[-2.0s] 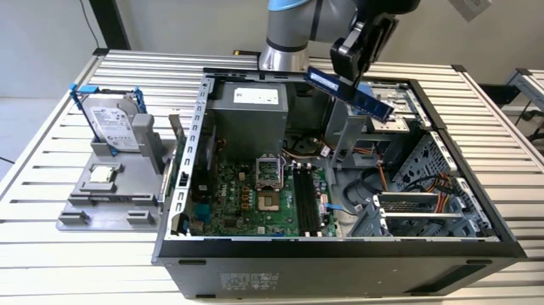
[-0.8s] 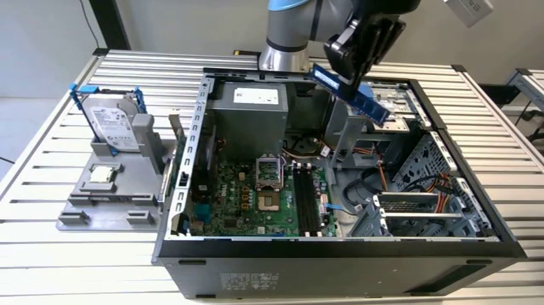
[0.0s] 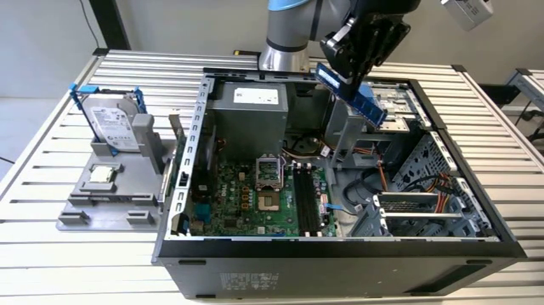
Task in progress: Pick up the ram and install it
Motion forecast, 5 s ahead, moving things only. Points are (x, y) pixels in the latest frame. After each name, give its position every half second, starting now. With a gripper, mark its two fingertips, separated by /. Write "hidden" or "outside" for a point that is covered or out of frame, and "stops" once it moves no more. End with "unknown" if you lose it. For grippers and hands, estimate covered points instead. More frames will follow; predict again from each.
blue RAM stick: (350, 94) (351, 94) (351, 94) (351, 94) (351, 95) (350, 97) (349, 99) (347, 103) (346, 107) (344, 110) (342, 114)
gripper: (347, 93)/(347, 93) (347, 93)/(347, 93) (347, 93)/(347, 93) (348, 93)/(348, 93) (348, 93)/(348, 93) (348, 93)/(348, 93) (347, 98)/(347, 98) (345, 103)/(345, 103) (344, 108)/(344, 108) (343, 112)/(343, 112) (341, 117)/(341, 117)

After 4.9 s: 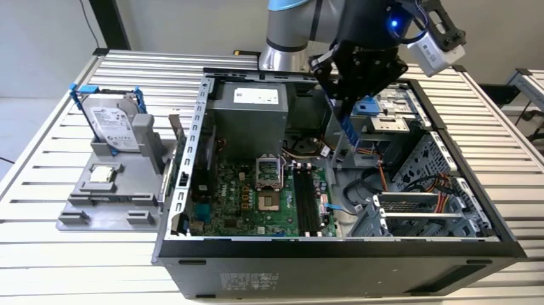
blue RAM stick: (343, 114) (341, 118) (340, 123) (338, 128) (336, 133) (334, 138) (333, 144) (333, 150) (333, 157) (332, 164) (331, 170)
gripper: (341, 116)/(341, 116) (340, 119)/(340, 119) (338, 123)/(338, 123) (337, 128)/(337, 128) (335, 132)/(335, 132) (334, 136)/(334, 136) (333, 140)/(333, 140) (332, 143)/(332, 143) (332, 149)/(332, 149) (332, 159)/(332, 159) (330, 165)/(330, 165)

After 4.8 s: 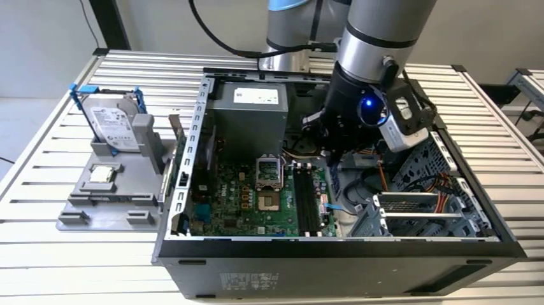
blue RAM stick: (332, 168) (330, 173) (327, 179) (324, 182) (322, 186) (321, 188) (321, 190) (320, 193) (320, 196) stops
gripper: (331, 163)/(331, 163) (329, 168)/(329, 168) (327, 172)/(327, 172) (324, 176)/(324, 176) (322, 179)/(322, 179) (322, 181)/(322, 181) (321, 183)/(321, 183) (321, 186)/(321, 186) (320, 191)/(320, 191) stops

